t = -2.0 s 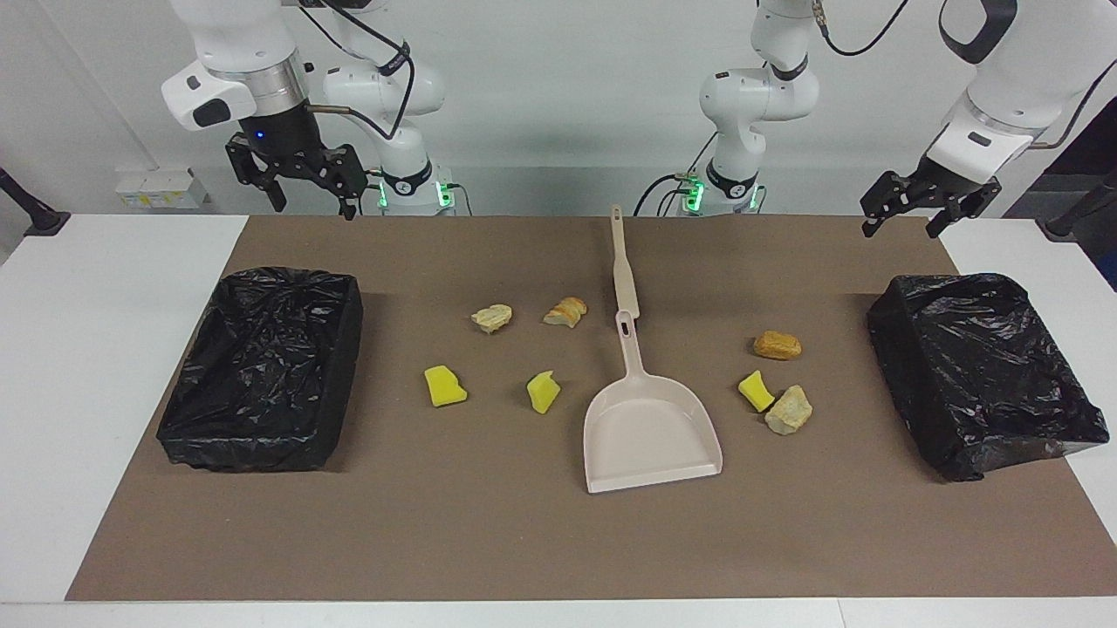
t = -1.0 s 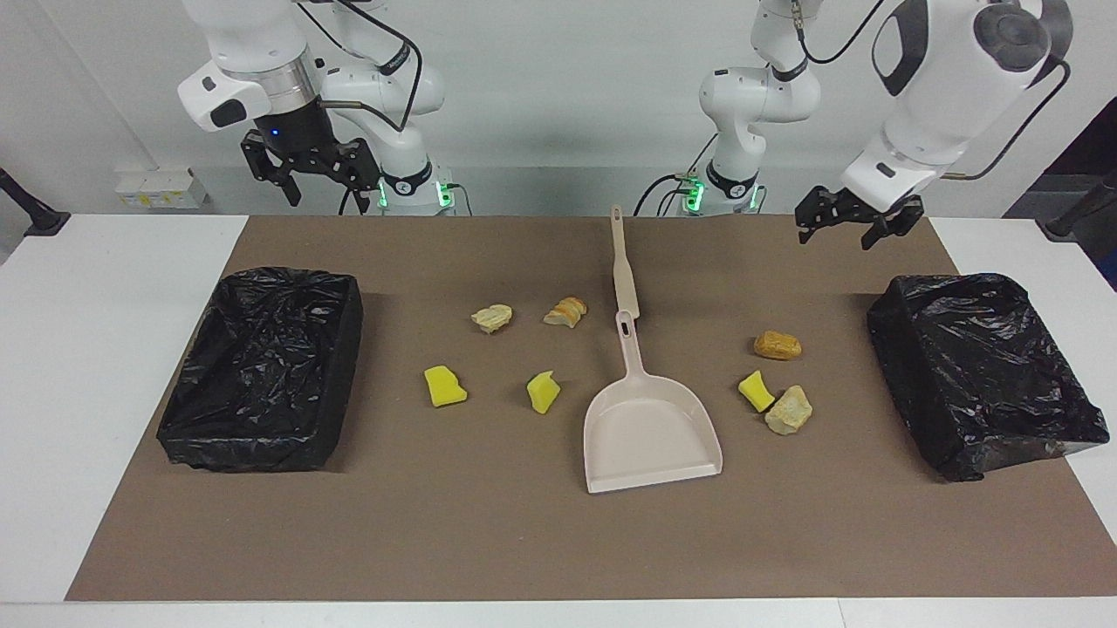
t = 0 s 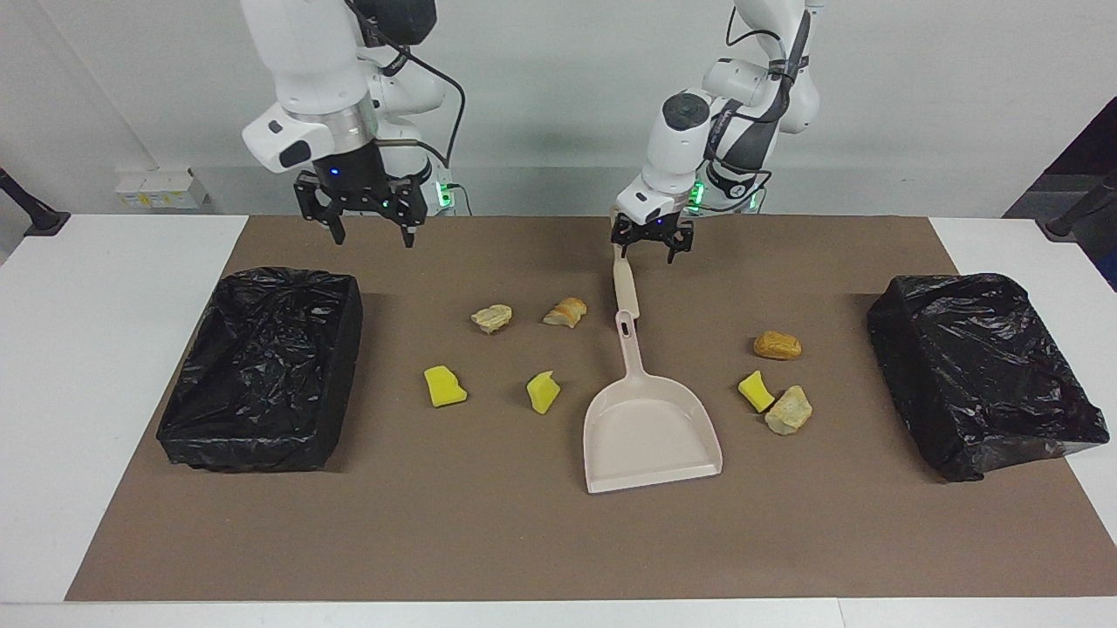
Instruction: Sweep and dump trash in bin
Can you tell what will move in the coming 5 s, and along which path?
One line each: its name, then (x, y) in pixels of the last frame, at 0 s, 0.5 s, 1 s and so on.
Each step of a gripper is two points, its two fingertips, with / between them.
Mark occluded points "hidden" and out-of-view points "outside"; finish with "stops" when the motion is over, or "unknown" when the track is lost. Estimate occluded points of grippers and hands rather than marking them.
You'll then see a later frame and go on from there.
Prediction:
beige dustpan: (649, 420) (649, 420) (649, 420) (649, 420) (649, 420) (645, 420) (641, 425) (633, 417) (621, 400) stops
beige hand brush with black bristles: (623, 267) (623, 267) (623, 267) hidden hidden hidden (679, 288) (734, 310) (804, 338) (813, 358) (771, 369)
yellow sponge piece: (756, 391) (756, 391) (756, 391) (756, 391) (756, 391) (756, 391) (756, 391) (756, 391) (756, 391) (754, 390) (734, 383)
large pale bread chunk: (789, 410) (789, 410) (789, 410) (789, 410) (789, 410) (789, 410) (789, 410) (789, 410) (789, 410) (783, 410) (740, 413)
orange-brown nugget: (777, 345) (777, 345) (777, 345) (777, 345) (777, 345) (777, 345) (777, 345) (777, 345) (777, 345) (774, 345) (754, 343)
robot's left gripper: (624, 256)/(666, 261) (586, 237)/(625, 241) (593, 242)/(620, 245) (600, 248)/(626, 250) (609, 251)/(620, 252) (620, 250)/(631, 251) (656, 257)/(668, 255) (712, 275)/(724, 273) (791, 299)/(804, 298) (792, 319)/(805, 318) (761, 328)/(774, 330)
robot's right gripper: (343, 241)/(406, 244) (491, 289)/(550, 292) (577, 316)/(629, 315) (605, 347)/(652, 344) (613, 347)/(643, 345) (617, 346)/(633, 345) (595, 344)/(612, 341) (560, 354)/(572, 344) (542, 370)/(546, 356) (544, 388)/(544, 373) (550, 389)/(548, 375)

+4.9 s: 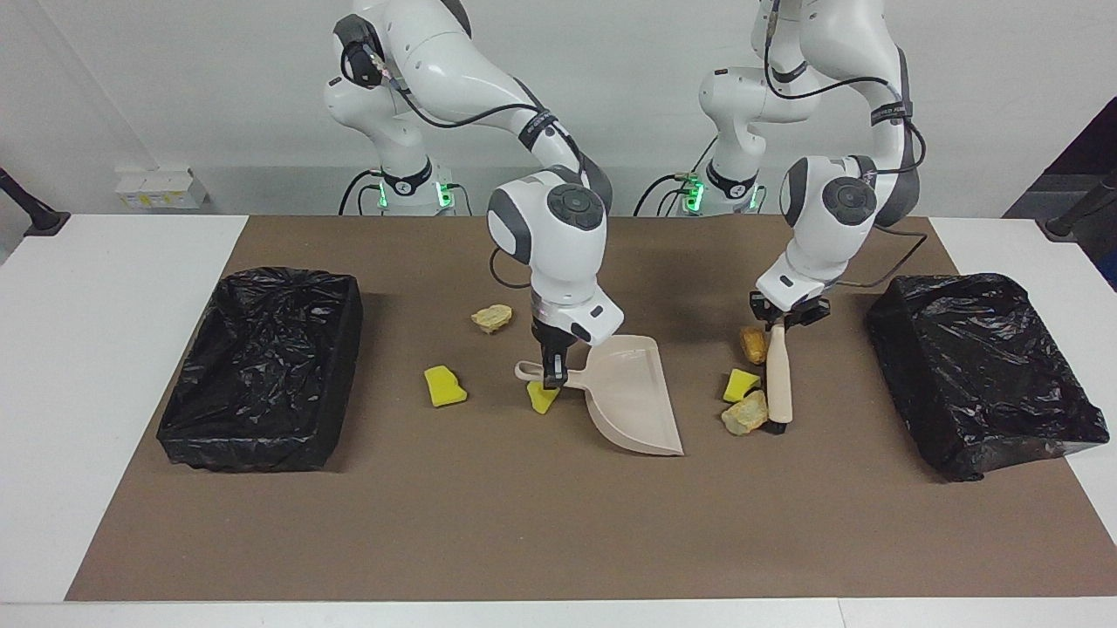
beige dustpan: (620, 392) (621, 392) (625, 392) (628, 392) (630, 392) (630, 389) (630, 389) (630, 389) (624, 392) (601, 396) (510, 374)
beige hand brush with black bristles: (778, 370) (713, 361) (667, 351) (713, 341) (766, 303) (749, 313) (702, 325) (664, 329) (707, 343) (738, 347) (729, 341)
yellow sponge piece: (740, 384) (683, 377) (608, 372) (609, 373) (611, 373) (612, 369) (612, 370) (609, 380) (609, 381) (586, 383) (498, 361)
large pale bread chunk: (747, 413) (689, 407) (627, 401) (628, 403) (632, 403) (630, 400) (630, 400) (630, 401) (626, 402) (602, 406) (512, 386)
orange-brown nugget: (756, 344) (739, 339) (737, 338) (737, 338) (737, 338) (729, 343) (681, 360) (638, 363) (652, 370) (630, 368) (548, 346)
robot's left gripper: (767, 329)/(780, 330) (707, 322)/(720, 324) (658, 311)/(671, 312) (684, 306)/(696, 303) (732, 283)/(741, 275) (717, 290)/(727, 285) (676, 294)/(687, 293) (641, 294)/(652, 295) (683, 311)/(695, 310) (713, 313)/(726, 311) (706, 307)/(719, 305)
robot's right gripper: (549, 388)/(548, 374) (551, 390)/(549, 376) (552, 391)/(550, 377) (554, 394)/(552, 380) (555, 395)/(553, 381) (555, 390)/(554, 376) (556, 389)/(555, 375) (556, 389)/(555, 375) (553, 390)/(552, 376) (524, 395)/(526, 380) (424, 369)/(428, 354)

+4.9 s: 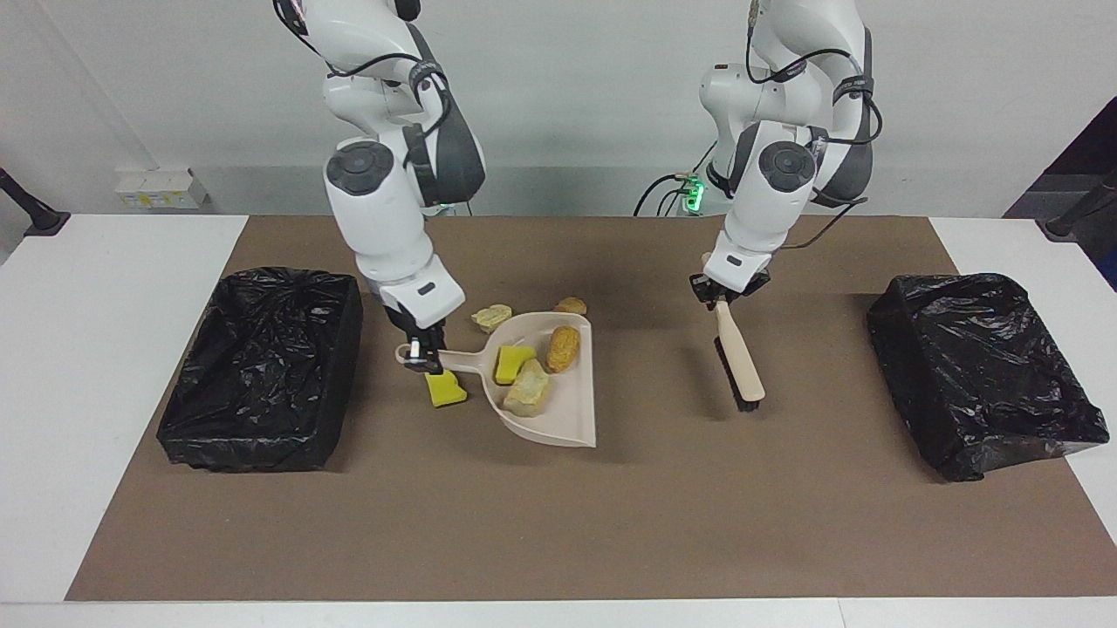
beige dustpan: (525, 375) (388, 363) (285, 338) (233, 337) (237, 343) (209, 327) (206, 320) (222, 320) (274, 336) (333, 354) (398, 385)
beige hand brush with black bristles: (735, 344) (680, 320) (657, 272) (648, 265) stops
yellow sponge piece: (513, 363) (381, 349) (273, 325) (232, 319) (273, 340) (258, 338) (257, 353) (257, 361) hidden (255, 359) (255, 359)
large pale bread chunk: (527, 387) (388, 375) (281, 348) (238, 347) (297, 380) (295, 384) (295, 384) (295, 384) (295, 384) hidden (295, 384)
orange-brown nugget: (562, 347) (435, 335) (328, 310) (287, 312) (320, 341) (323, 342) (323, 342) (323, 342) (323, 342) hidden (323, 342)
robot's left gripper: (711, 308)/(723, 306) (654, 287)/(665, 284) (636, 245)/(647, 243) (631, 240)/(642, 239) (628, 245)/(642, 244) (654, 261)/(693, 252) (706, 300)/(750, 294) (771, 320)/(822, 317) (819, 273)/(880, 274) (848, 266)/(908, 267) (844, 270)/(904, 271)
robot's right gripper: (440, 374)/(444, 358) (291, 352)/(300, 336) (176, 331)/(185, 316) (127, 315)/(135, 301) (147, 313)/(154, 297) (117, 282)/(124, 265) (111, 269)/(120, 252) (130, 244)/(143, 230) (188, 255)/(206, 244) (272, 261)/(294, 256) (370, 285)/(391, 284)

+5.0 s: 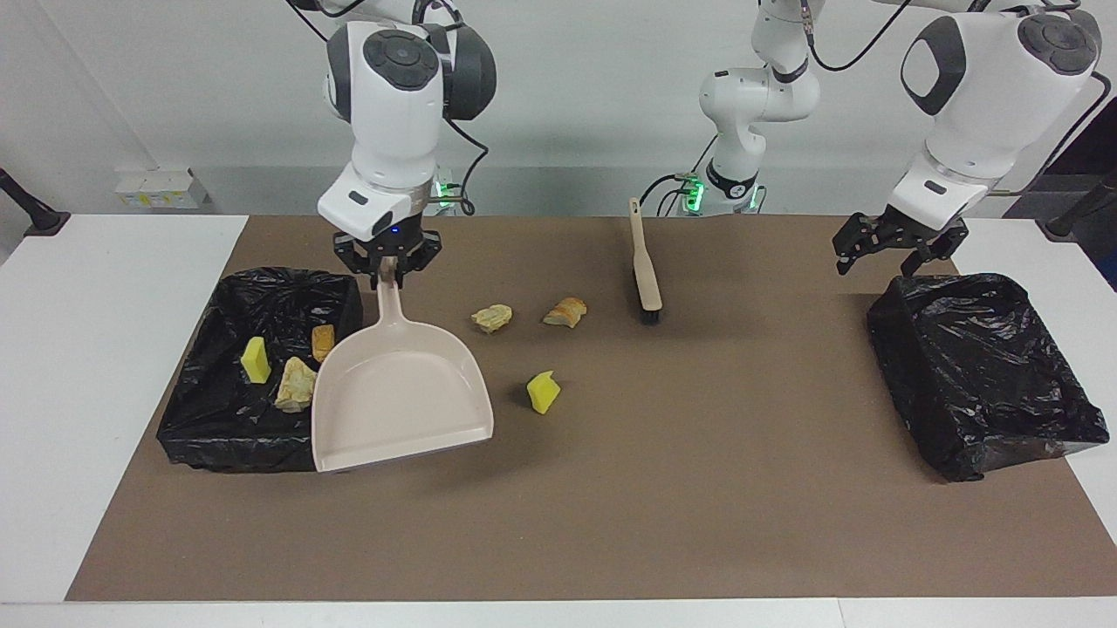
beige dustpan: (400, 386) (492, 411) (590, 424) (662, 420) (672, 415) stops
robot's left gripper: (844, 270)/(904, 271) (843, 270)/(903, 272) (843, 271)/(902, 273) (839, 274)/(897, 276) (839, 280)/(898, 282) (837, 290)/(896, 293) (819, 325)/(876, 329) (793, 355)/(849, 360) (708, 373)/(759, 379) (645, 349)/(693, 351) (645, 337)/(678, 337)
robot's right gripper: (374, 286)/(395, 285) (487, 320)/(507, 321) (582, 339)/(600, 339) (638, 336)/(654, 335) (651, 339)/(667, 339) (653, 339)/(669, 339) (653, 339)/(671, 339) (638, 336)/(665, 336) (564, 323)/(614, 328) (529, 287)/(582, 295) (542, 265)/(594, 270)

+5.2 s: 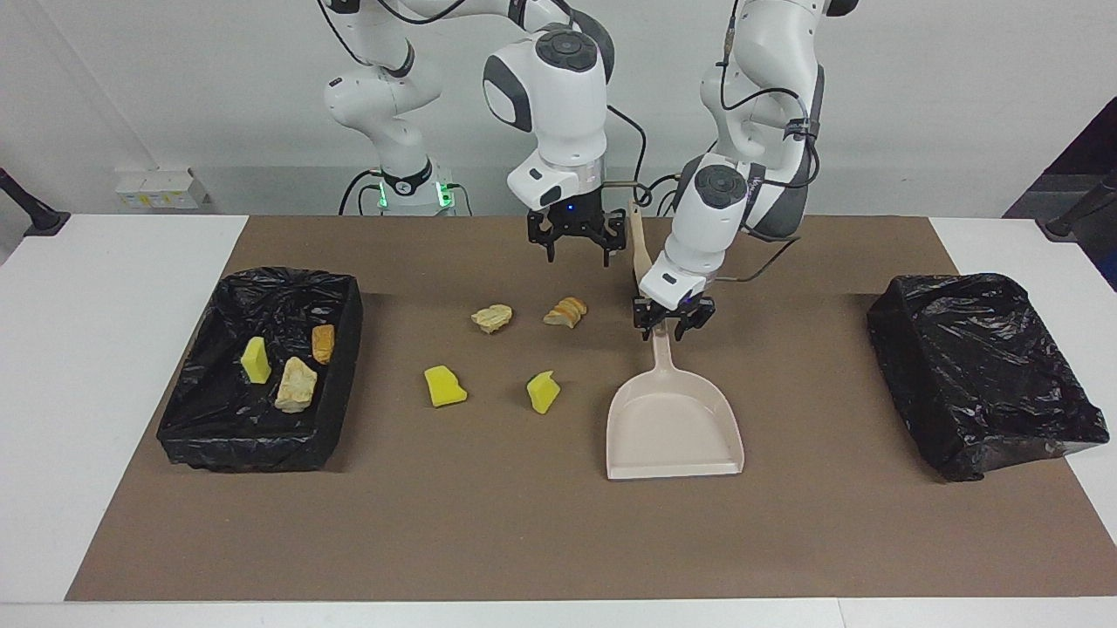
beige dustpan: (672, 412) (672, 412) (715, 430) (769, 450) (787, 449) (770, 427) (771, 413) (768, 407) (766, 402) (757, 394) (737, 385)
beige hand brush with black bristles: (644, 265) (644, 265) (644, 265) (644, 265) (644, 265) (644, 265) (644, 265) (644, 265) (644, 265) (638, 264) (608, 275)
robot's left gripper: (645, 338)/(676, 338) (648, 339)/(673, 338) (679, 352)/(695, 352) (774, 366)/(792, 368) (814, 365)/(831, 373) (833, 361)/(847, 374) (845, 359)/(857, 373) (843, 359)/(854, 373) (845, 358)/(854, 373) (839, 359)/(847, 373) (821, 356)/(828, 371)
robot's right gripper: (554, 260)/(604, 264) (590, 245)/(636, 248) (602, 236)/(643, 239) (602, 236)/(641, 239) (601, 233)/(638, 235) (611, 226)/(647, 226) (616, 227)/(647, 226) (626, 228)/(644, 227) (626, 227)/(644, 226) (624, 229)/(635, 229) (609, 236)/(621, 236)

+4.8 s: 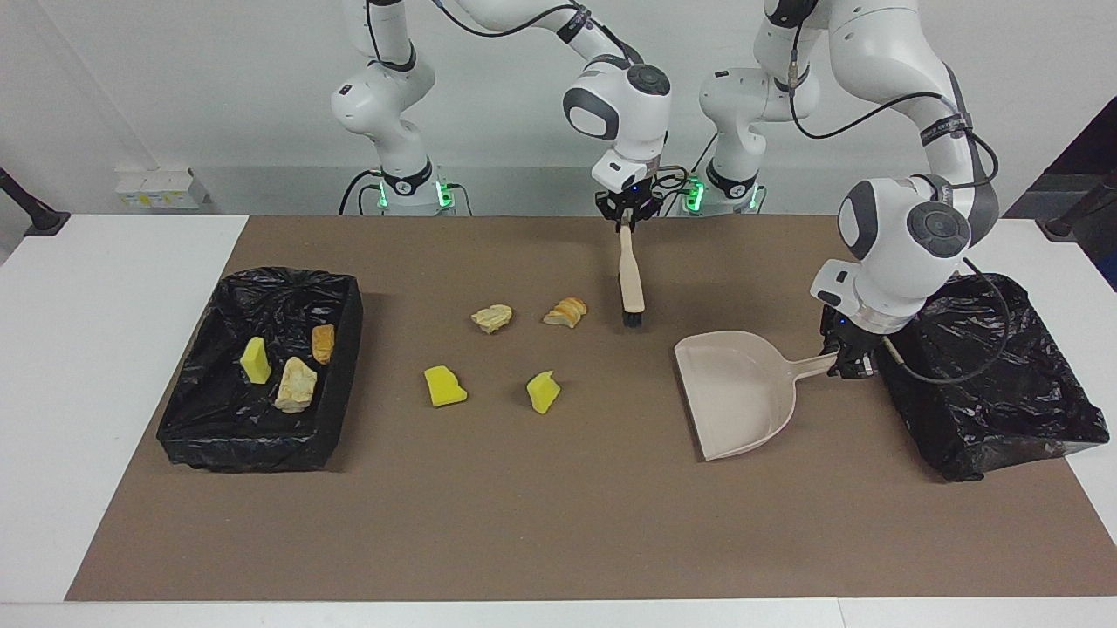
beige dustpan: (747, 391) (723, 377) (677, 358) (649, 340) (634, 324) (630, 320) (629, 320) (635, 326) (650, 345) (669, 370) (663, 389)
beige hand brush with black bristles: (628, 267) (579, 286) (510, 273) (475, 259) (483, 265) (519, 273) (558, 273) (587, 261) (561, 286) (504, 318) (436, 344)
small pale bread chunk: (492, 318) (492, 318) (492, 318) (492, 318) (492, 318) (525, 324) (569, 328) (604, 329) (620, 347) (640, 371) (632, 391)
orange striped croissant piece: (565, 312) (565, 312) (565, 312) (565, 312) (564, 311) (567, 310) (580, 307) (605, 308) (618, 326) (635, 349) (627, 367)
robot's left gripper: (827, 359)/(834, 373) (801, 349)/(807, 363) (750, 334)/(755, 348) (722, 316)/(726, 329) (703, 299)/(707, 312) (699, 295)/(703, 307) (697, 295)/(701, 307) (700, 302)/(705, 314) (721, 315)/(727, 327) (744, 332)/(752, 345) (745, 349)/(754, 362)
robot's right gripper: (619, 231)/(631, 231) (581, 242)/(593, 244) (524, 228)/(536, 233) (493, 214)/(503, 220) (505, 224)/(515, 229) (526, 248)/(537, 252) (572, 226)/(583, 228) (595, 213)/(607, 214) (566, 243)/(579, 242) (493, 270)/(507, 270) (419, 298)/(433, 297)

